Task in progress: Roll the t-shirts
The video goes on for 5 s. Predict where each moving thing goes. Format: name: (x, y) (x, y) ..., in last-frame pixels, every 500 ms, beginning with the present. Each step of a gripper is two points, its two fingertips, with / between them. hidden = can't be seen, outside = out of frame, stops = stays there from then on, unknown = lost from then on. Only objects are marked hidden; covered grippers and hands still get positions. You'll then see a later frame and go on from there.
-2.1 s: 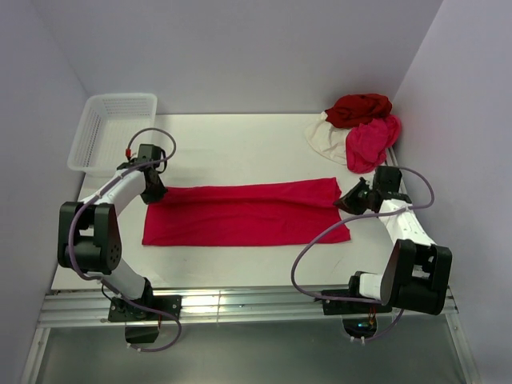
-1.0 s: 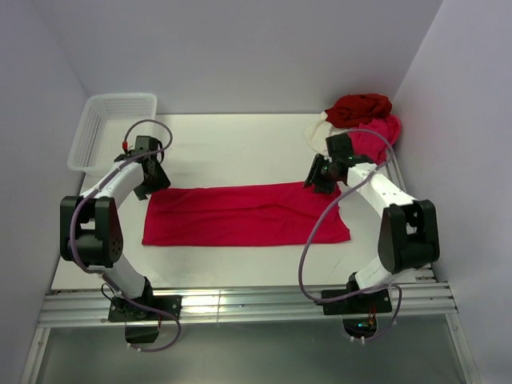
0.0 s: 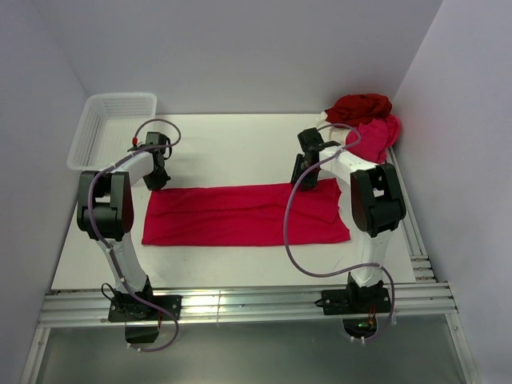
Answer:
robot's left gripper: (156, 189)/(156, 189) (154, 184)/(154, 184) (154, 183)/(154, 183) (154, 182)/(154, 182) (154, 182)/(154, 182) (154, 182)/(154, 182) (153, 180)/(155, 179) (150, 175)/(162, 171) (225, 180)/(237, 179) (261, 212)/(272, 210) (280, 229)/(289, 227)
robot's right gripper: (293, 188)/(301, 190) (294, 186)/(295, 186) (290, 187)/(295, 188) (288, 191)/(288, 191) (289, 215)/(290, 215) (282, 217)/(293, 219) (313, 204)/(327, 212) (321, 209)/(331, 220) (327, 212)/(327, 212) (325, 221)/(325, 221) (325, 223)/(325, 223)

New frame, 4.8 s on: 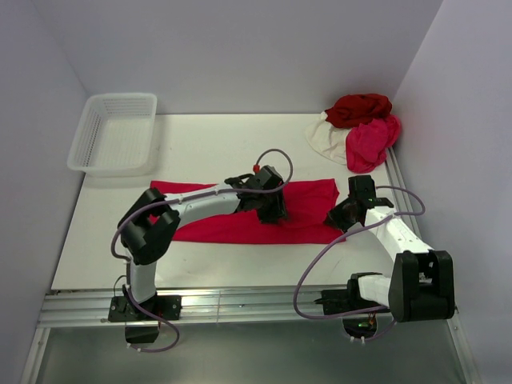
robot's left gripper: (279, 222)/(289, 220) (281, 230)/(289, 227) (286, 224)/(286, 224) (285, 227)/(285, 227) (282, 229)/(282, 229) (278, 229)/(278, 229) (264, 232)/(275, 228) (194, 186)/(206, 180) (186, 196)/(195, 193) (182, 204)/(191, 200) (197, 234)/(206, 228)
robot's right gripper: (325, 222)/(325, 222) (325, 223)/(325, 223) (325, 223)/(325, 223) (325, 226)/(325, 226) (323, 234)/(323, 234) (321, 242)/(321, 242) (318, 231)/(325, 241) (318, 238)/(323, 247) (314, 237)/(318, 243) (312, 223)/(316, 229) (294, 178)/(298, 183)

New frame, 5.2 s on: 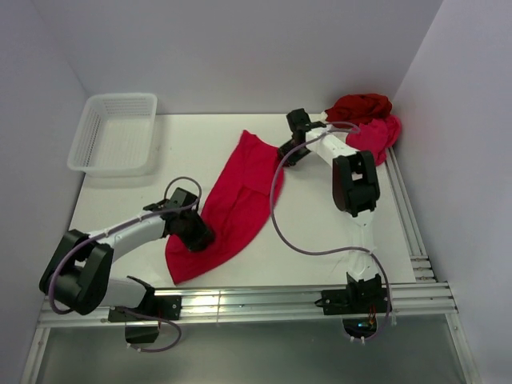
red folded t-shirt: (234, 207) (229, 210) (230, 210) (230, 210) (230, 204) (227, 192) (227, 192) (227, 192) (230, 193) stops
robot's left gripper: (206, 247)/(214, 240) (220, 237)/(229, 219) (195, 199)/(210, 188) (197, 187)/(211, 180) (208, 173)/(208, 173) (187, 153)/(205, 141) (172, 218)/(193, 203) (185, 239)/(207, 227) (182, 241)/(203, 227) (189, 255)/(211, 241) (191, 263)/(211, 249)
robot's right gripper: (279, 161)/(283, 165) (251, 144)/(258, 153) (270, 157)/(279, 163) (259, 190)/(268, 193) (262, 184)/(262, 184) (258, 154)/(267, 161) (249, 226)/(258, 229) (226, 267)/(236, 269) (244, 271)/(244, 271) (254, 272)/(269, 273) (261, 262)/(272, 264)

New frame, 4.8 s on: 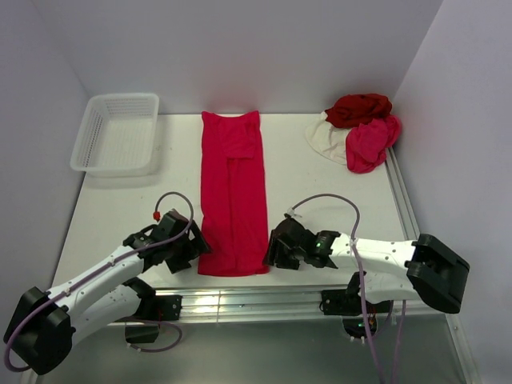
red folded t-shirt: (233, 195) (233, 195) (233, 195) (233, 195) (234, 195) (234, 195) (233, 193) (233, 189) (231, 179) stops
robot's left gripper: (190, 264)/(211, 250) (197, 259)/(214, 247) (199, 258)/(216, 245) (200, 266)/(214, 254) (204, 270)/(211, 263) (206, 268)/(206, 268) (201, 268)/(201, 268) (206, 251)/(206, 251) (202, 230)/(202, 230) (202, 216)/(202, 216) (201, 227)/(201, 227)
robot's right gripper: (263, 262)/(276, 265) (263, 265)/(263, 265) (267, 259)/(273, 260) (272, 261)/(281, 264) (265, 265)/(273, 268) (266, 265)/(268, 266) (265, 259)/(265, 259) (266, 250)/(266, 250) (265, 228)/(265, 228) (265, 216)/(265, 216) (266, 223)/(266, 223)

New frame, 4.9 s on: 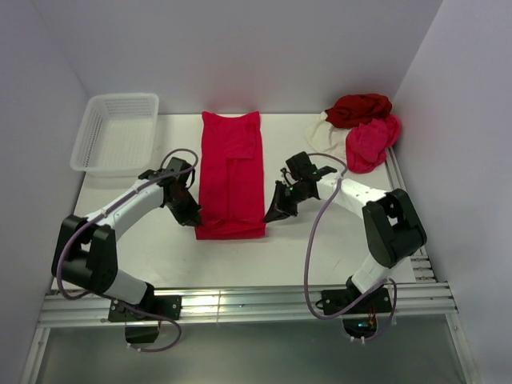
robot's left gripper: (201, 225)/(201, 225) (205, 248)/(205, 248) (207, 239)/(207, 239) (201, 230)/(201, 230) (199, 221)/(201, 220) (190, 209)/(205, 196) (189, 227)/(202, 214) (190, 234)/(202, 221) (183, 226)/(197, 213) (167, 227)/(179, 210) (166, 229)/(177, 213)
robot's right gripper: (265, 221)/(265, 221) (271, 246)/(271, 246) (267, 236)/(267, 236) (262, 228)/(262, 228) (263, 220)/(263, 220) (261, 201)/(268, 206) (251, 219)/(252, 219) (231, 236)/(239, 236) (230, 232)/(238, 222) (227, 240)/(232, 229) (232, 230)/(236, 224)

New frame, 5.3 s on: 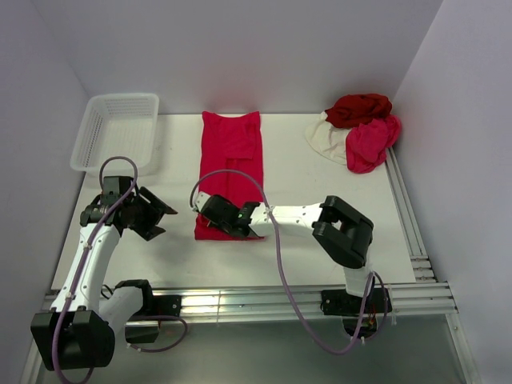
red folded t-shirt: (230, 178) (230, 178) (230, 178) (230, 178) (230, 178) (230, 178) (230, 178) (231, 179) (239, 184) stops
robot's left gripper: (164, 229)/(175, 212) (166, 229)/(176, 212) (193, 220)/(201, 210) (211, 219)/(213, 217) (199, 215)/(203, 211) (194, 241)/(205, 228) (197, 238)/(207, 225) (196, 238)/(206, 225) (215, 253)/(228, 241) (214, 258)/(224, 247) (213, 255)/(218, 248)
robot's right gripper: (233, 223)/(234, 222) (231, 207)/(238, 199) (246, 208)/(247, 208) (250, 232)/(250, 232) (257, 229)/(259, 230) (260, 231)/(272, 236) (257, 232)/(265, 239) (262, 235)/(262, 235) (280, 239)/(280, 239) (278, 241)/(285, 247) (279, 238)/(285, 246)

